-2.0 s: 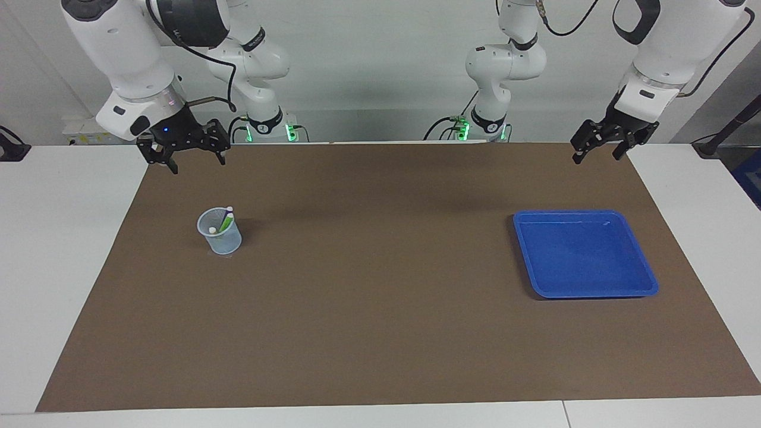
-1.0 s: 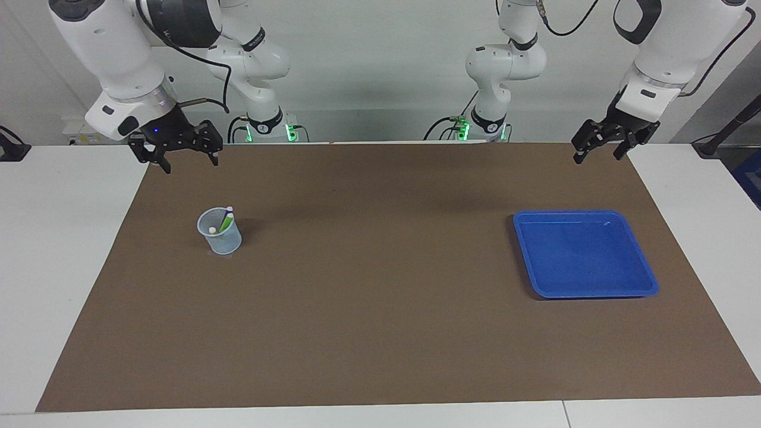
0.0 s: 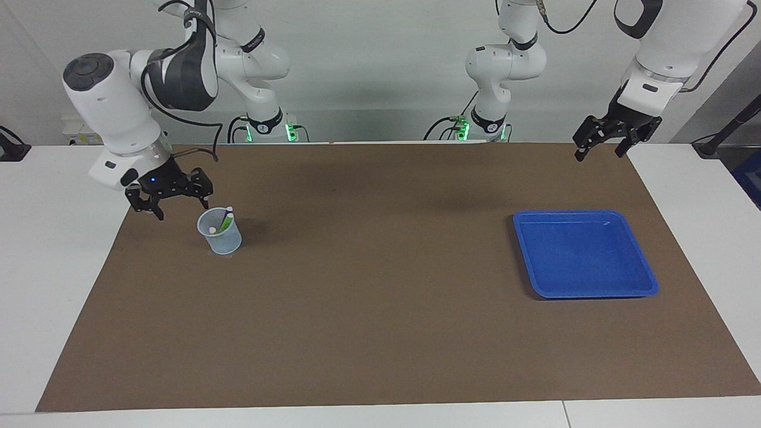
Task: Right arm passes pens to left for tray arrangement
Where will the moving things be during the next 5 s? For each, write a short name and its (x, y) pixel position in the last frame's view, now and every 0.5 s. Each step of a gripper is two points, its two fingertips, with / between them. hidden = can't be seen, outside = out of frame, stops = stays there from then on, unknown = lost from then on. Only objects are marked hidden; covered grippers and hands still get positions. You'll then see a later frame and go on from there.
yellow pen: (221, 238) (221, 238) (221, 238) (221, 238) (221, 238) (220, 236) (209, 225) (194, 199) (255, 196) (335, 191) (402, 182)
robot's left gripper: (581, 158)/(619, 154) (579, 156)/(617, 152) (571, 155)/(608, 151) (550, 153)/(584, 150) (509, 153)/(536, 149) (491, 159)/(507, 153) (478, 160)/(485, 151) (465, 143)/(469, 132) (481, 152)/(473, 137) (467, 161)/(451, 144) (452, 165)/(433, 147)
robot's right gripper: (163, 216)/(205, 206) (179, 232)/(217, 222) (196, 235)/(226, 227) (198, 235)/(224, 228) (202, 237)/(222, 231) (207, 235)/(216, 232) (199, 224)/(205, 223) (177, 201)/(185, 199) (238, 196)/(246, 195) (313, 190)/(320, 189) (383, 180)/(389, 179)

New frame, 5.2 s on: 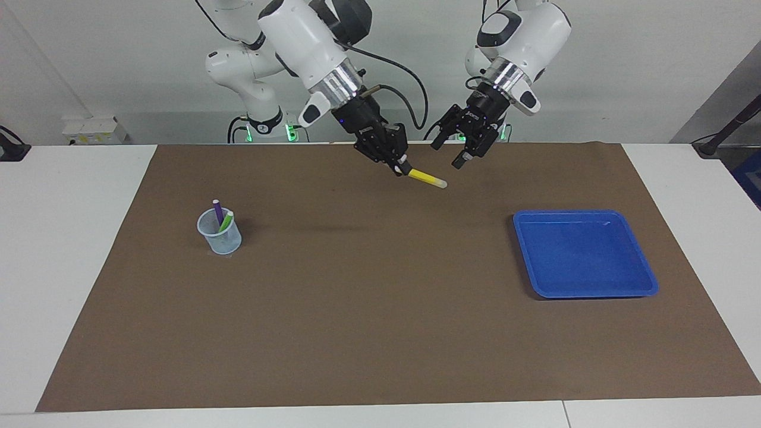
yellow pen: (426, 177) (441, 167) (440, 168) (443, 164) (446, 160) (447, 160) (448, 161) (448, 162) (448, 161) (449, 160) (477, 159)
robot's left gripper: (455, 166)/(434, 149) (448, 167)/(427, 151) (443, 165)/(423, 152) (454, 174)/(433, 161) (452, 184)/(431, 170) (451, 178)/(432, 164) (448, 174)/(433, 162) (447, 171)/(439, 165) (445, 170)/(441, 166) (444, 170)/(441, 167) (474, 165)/(476, 164)
robot's right gripper: (402, 174)/(408, 173) (420, 163)/(425, 162) (419, 164)/(424, 163) (420, 162)/(425, 161) (426, 157)/(432, 156) (426, 157)/(432, 156) (426, 157)/(432, 156) (426, 157)/(432, 156) (427, 157)/(432, 155) (406, 162)/(431, 156) (333, 187)/(366, 178)

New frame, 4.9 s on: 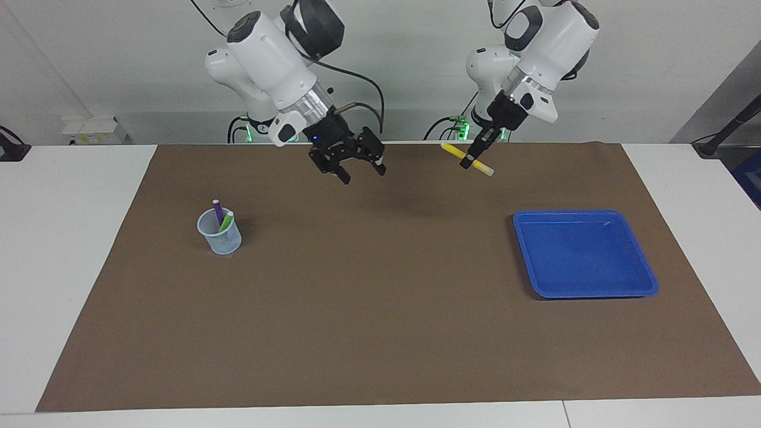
yellow pen: (467, 159) (513, 158) (540, 176) (549, 209) (554, 232) (551, 246) (551, 251) stops
robot's left gripper: (464, 167)/(466, 165) (507, 164)/(512, 163) (534, 181)/(540, 181) (544, 213)/(550, 213) (550, 234)/(555, 234) (544, 249)/(550, 249) (544, 255)/(551, 255) (536, 255)/(559, 253) (537, 253)/(561, 251) (547, 237)/(572, 235) (545, 220)/(565, 212)
robot's right gripper: (350, 182)/(383, 173) (278, 195)/(310, 186) (223, 207)/(248, 191) (213, 220)/(232, 201) (219, 228)/(233, 210) (220, 228)/(230, 216) (222, 229)/(230, 218) (223, 229)/(232, 219) (225, 229)/(233, 220) (226, 227)/(231, 223) (210, 224)/(215, 220)

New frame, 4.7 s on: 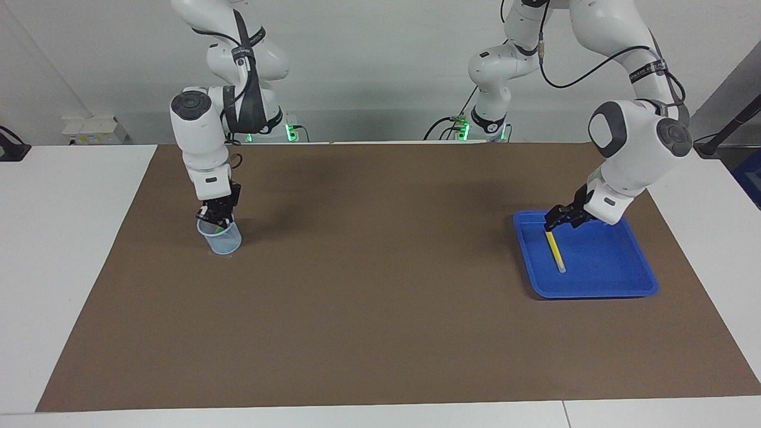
green pen: (220, 234) (202, 230) (230, 217) (292, 206) (365, 192) (424, 178) (431, 171) stops
robot's left gripper: (549, 230)/(573, 226) (541, 214)/(556, 203) (526, 197)/(532, 181) (525, 195)/(519, 174) (503, 194)/(487, 170) (471, 189)/(456, 160) (446, 190)/(434, 163) (434, 183)/(425, 159) (428, 179)/(425, 170) stops
robot's right gripper: (224, 227)/(228, 223) (201, 221)/(206, 217) (213, 208)/(220, 204) (276, 198)/(283, 195) (353, 186)/(359, 184) (407, 165)/(413, 163) (414, 160)/(421, 158) (415, 160)/(421, 158) (415, 160)/(421, 158) (414, 160)/(421, 158) (404, 163)/(425, 155)

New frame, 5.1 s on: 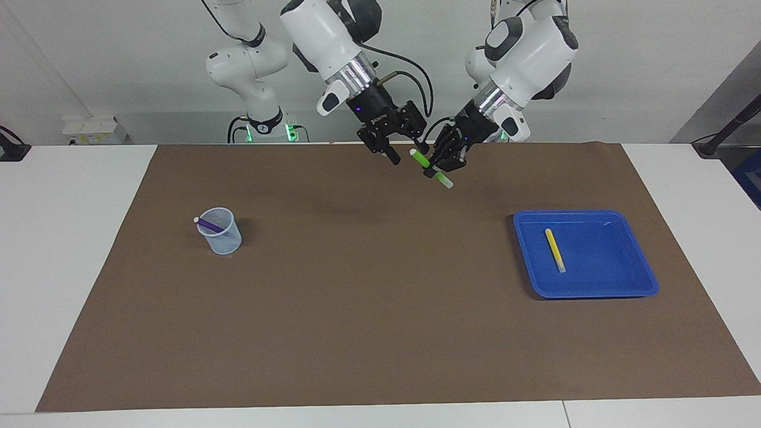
green pen: (432, 169) (462, 164) (509, 165) (562, 169) (589, 190) (592, 223) (589, 242) (589, 251) stops
robot's left gripper: (427, 176)/(426, 171) (450, 167)/(452, 164) (504, 164)/(508, 163) (562, 164)/(568, 164) (583, 188)/(589, 188) (587, 221)/(593, 221) (585, 241)/(591, 241) (583, 252)/(589, 252) (579, 252)/(597, 252) (579, 252)/(599, 252) (590, 237)/(611, 237)
robot's right gripper: (400, 163)/(426, 153) (360, 174)/(393, 165) (286, 189)/(321, 177) (221, 201)/(255, 183) (188, 212)/(211, 189) (195, 223)/(207, 206) (198, 232)/(207, 218) (201, 231)/(208, 220) (198, 232)/(208, 218) (197, 231)/(204, 220) (198, 227)/(202, 222)

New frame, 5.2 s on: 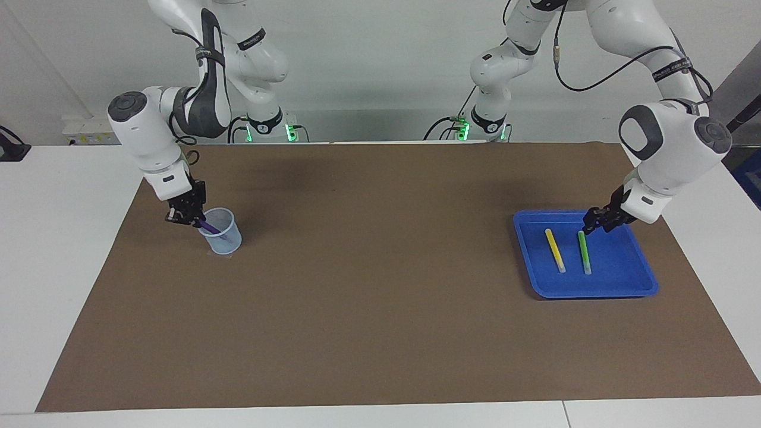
purple pen: (214, 229) (216, 225) (222, 193) (306, 190) (368, 187) (408, 172) (420, 167) stops
robot's left gripper: (588, 233)/(607, 230) (564, 213)/(577, 203) (540, 195)/(538, 178) (517, 190)/(506, 166) (483, 186)/(474, 158) (446, 186)/(439, 159) (423, 185)/(417, 159) (418, 182)/(412, 159) (411, 172)/(410, 167) stops
robot's right gripper: (198, 227)/(202, 222) (204, 218)/(208, 213) (205, 184)/(210, 179) (293, 179)/(300, 174) (354, 172)/(361, 168) (395, 157)/(402, 153) (404, 151)/(411, 147) (404, 151)/(411, 147) (403, 153)/(410, 148) (403, 153)/(410, 148) (377, 163)/(409, 145)

